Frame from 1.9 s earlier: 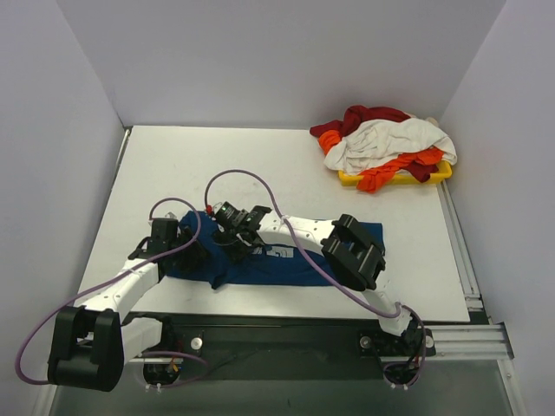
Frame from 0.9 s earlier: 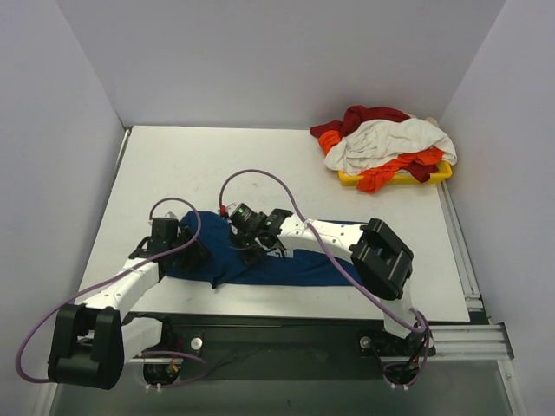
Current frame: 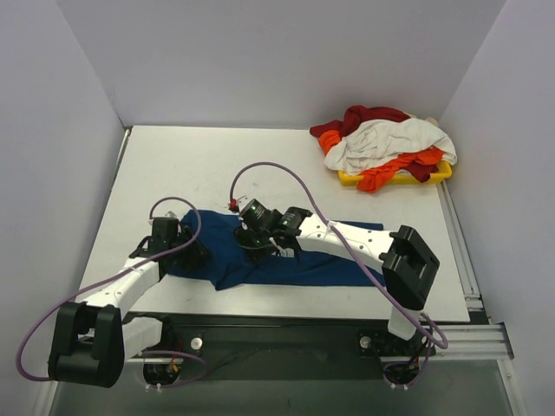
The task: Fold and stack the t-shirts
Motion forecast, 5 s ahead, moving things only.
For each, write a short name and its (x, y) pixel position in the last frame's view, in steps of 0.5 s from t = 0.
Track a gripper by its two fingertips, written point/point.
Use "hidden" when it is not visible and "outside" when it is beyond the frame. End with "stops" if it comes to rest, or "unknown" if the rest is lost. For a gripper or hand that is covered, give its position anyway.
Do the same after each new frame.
navy blue t-shirt: (272, 251) (272, 251) (272, 251) (272, 251) (272, 251) (271, 250) (268, 244) (266, 240) stops
robot's left gripper: (200, 262)/(210, 254) (185, 249)/(197, 239) (181, 226)/(193, 215) (186, 217)/(195, 209) (193, 211)/(194, 211) (187, 210)/(187, 210) (184, 206)/(184, 206) (180, 195)/(186, 188) (187, 196)/(196, 187) (207, 219)/(215, 210) (207, 220)/(215, 211)
robot's right gripper: (247, 259)/(259, 251) (248, 248)/(263, 242) (252, 240)/(268, 235) (263, 241)/(279, 238) (283, 230)/(299, 228) (302, 229)/(318, 229) (303, 229)/(319, 229) (303, 227)/(319, 226) (231, 226)/(247, 219) (215, 252)/(228, 243) (215, 251)/(228, 242)

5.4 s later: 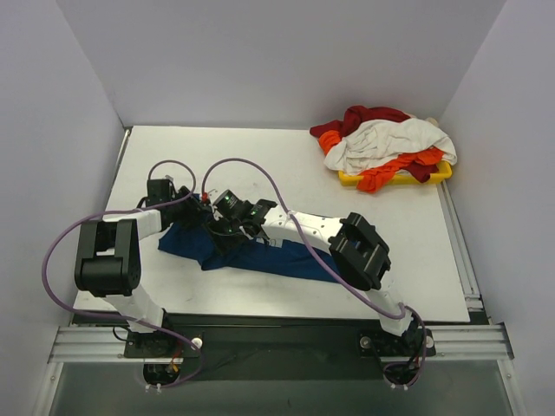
navy blue t-shirt: (264, 239) (263, 239) (262, 240) (262, 240) (261, 240) (260, 240) (262, 236) (267, 229) (265, 231) (266, 230) (269, 224)
robot's left gripper: (203, 220)/(211, 210) (202, 220)/(211, 210) (201, 220)/(209, 210) (200, 220)/(208, 210) (192, 213)/(202, 203) (202, 220)/(213, 212) (210, 223)/(221, 214) (215, 198)/(225, 190) (214, 190)/(225, 183) (212, 205)/(224, 198) (221, 189)/(233, 183)
robot's right gripper: (218, 249)/(231, 239) (219, 249)/(232, 239) (221, 260)/(233, 250) (232, 268)/(243, 257) (263, 233)/(277, 225) (316, 229)/(332, 227) (320, 239)/(335, 239) (310, 253)/(327, 253) (307, 262)/(325, 261) (314, 273)/(331, 270) (305, 277)/(322, 275)

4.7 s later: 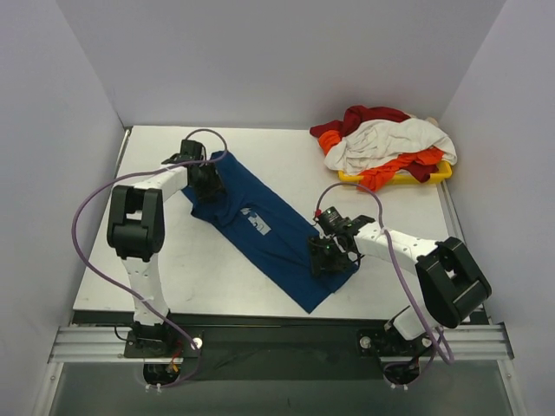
robot's left gripper: (214, 201)/(226, 194) (229, 181)/(241, 176) (242, 172)/(254, 168) (246, 173)/(260, 168) (230, 200)/(247, 197) (230, 262)/(248, 260) (237, 279)/(255, 277) (239, 299)/(256, 297) (244, 302)/(254, 300) (246, 303)/(246, 303) (238, 300)/(238, 300)
robot's right gripper: (312, 276)/(329, 274) (299, 278)/(315, 277) (276, 284)/(292, 282) (270, 274)/(287, 271) (299, 286)/(318, 284) (306, 284)/(320, 283) (306, 284)/(318, 283) (307, 286)/(320, 286) (308, 291)/(318, 291) (311, 293)/(314, 293) (309, 296)/(312, 296)

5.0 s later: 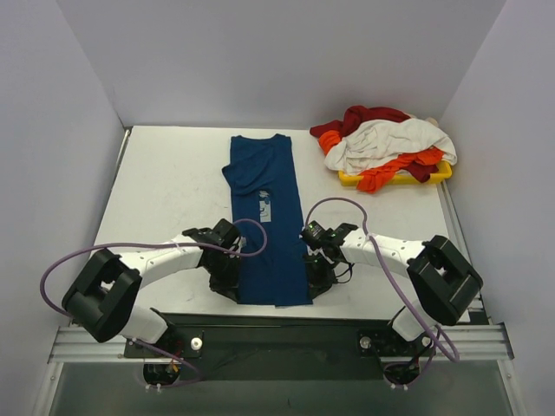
navy blue t-shirt: (268, 219) (266, 221) (265, 205) (266, 196) (264, 190) stops
robot's left gripper: (238, 300)/(238, 300) (233, 295)/(233, 295) (234, 258)/(234, 258) (238, 215)/(238, 215) (235, 195)/(235, 195) (227, 191)/(238, 185) (220, 207)/(234, 201) (218, 229)/(232, 223) (219, 233)/(232, 227) (220, 235)/(231, 230) (228, 235)/(233, 233)
robot's right gripper: (309, 296)/(312, 296) (305, 292)/(308, 292) (300, 253)/(303, 253) (297, 213)/(299, 214) (294, 192)/(297, 192) (285, 183)/(300, 185) (292, 198)/(309, 200) (289, 224)/(302, 226) (293, 233)/(303, 234) (293, 233)/(298, 233) (293, 234)/(297, 235)

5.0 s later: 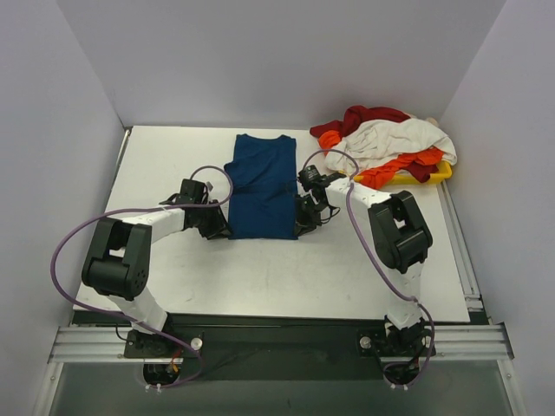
navy blue t-shirt: (264, 187) (264, 189) (265, 197) (265, 210) (268, 220) (273, 221) (277, 216) (278, 210) (278, 204) stops
robot's left gripper: (228, 235)/(233, 233) (230, 236)/(230, 236) (229, 240)/(229, 240) (223, 249)/(223, 249) (220, 257)/(220, 257) (233, 230)/(233, 230) (238, 206)/(238, 206) (239, 193)/(239, 193) (240, 184)/(240, 184) (225, 186)/(238, 176) (237, 202)/(249, 193)
robot's right gripper: (293, 234)/(297, 235) (295, 236)/(298, 237) (298, 241)/(300, 241) (298, 254)/(300, 254) (303, 260)/(306, 260) (313, 225)/(316, 225) (312, 196)/(314, 196) (310, 178)/(312, 179) (307, 171)/(309, 171) (296, 168)/(312, 172) (287, 198)/(302, 199)

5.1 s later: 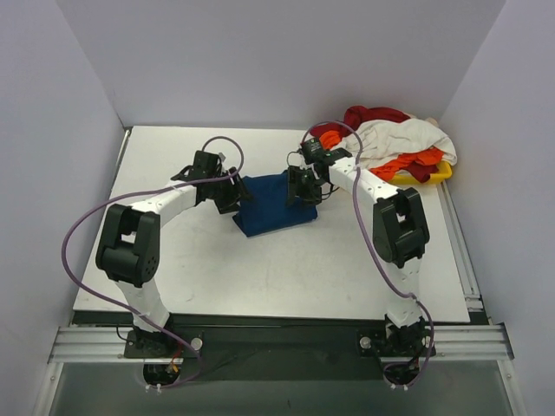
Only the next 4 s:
navy blue t-shirt: (276, 203) (276, 203) (277, 202) (254, 196) (228, 189) (191, 176) (162, 168) (154, 166) (153, 167)
robot's left gripper: (241, 208)/(254, 200) (239, 222)/(252, 214) (243, 220)/(256, 212) (248, 214)/(248, 214) (196, 196)/(196, 196) (157, 185)/(157, 185) (129, 174)/(129, 174) (109, 174)/(130, 164) (140, 176)/(163, 166)
robot's right gripper: (287, 204)/(301, 206) (287, 206)/(301, 209) (287, 207)/(301, 209) (286, 207)/(300, 210) (291, 207)/(305, 209) (294, 211)/(309, 213) (292, 214)/(308, 216) (292, 215)/(308, 217) (300, 209)/(316, 210)

